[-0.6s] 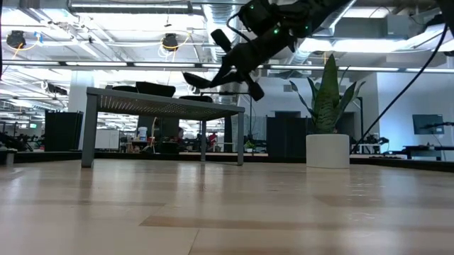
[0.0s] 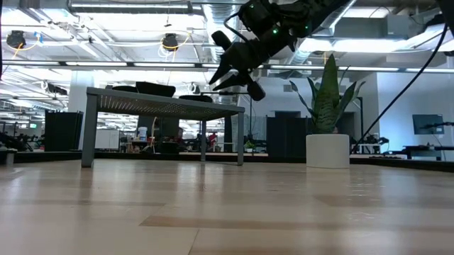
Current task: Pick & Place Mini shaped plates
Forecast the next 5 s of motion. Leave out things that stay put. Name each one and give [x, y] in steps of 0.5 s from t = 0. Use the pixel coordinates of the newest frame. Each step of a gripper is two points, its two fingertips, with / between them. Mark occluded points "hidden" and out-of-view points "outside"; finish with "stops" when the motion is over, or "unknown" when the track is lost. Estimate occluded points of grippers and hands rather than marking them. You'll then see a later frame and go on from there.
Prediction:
robot's left gripper: outside outside outside outside [106, 25]/[101, 18] [108, 37]/[103, 31] [110, 49]/[105, 44] [111, 57]/[106, 53] stops
robot's right gripper: [211, 88]/[208, 83] [223, 73]/[220, 69] [312, 27]/[309, 29] [339, 55]/[337, 56] [358, 62]/[355, 64] [352, 71]/[350, 72] stops

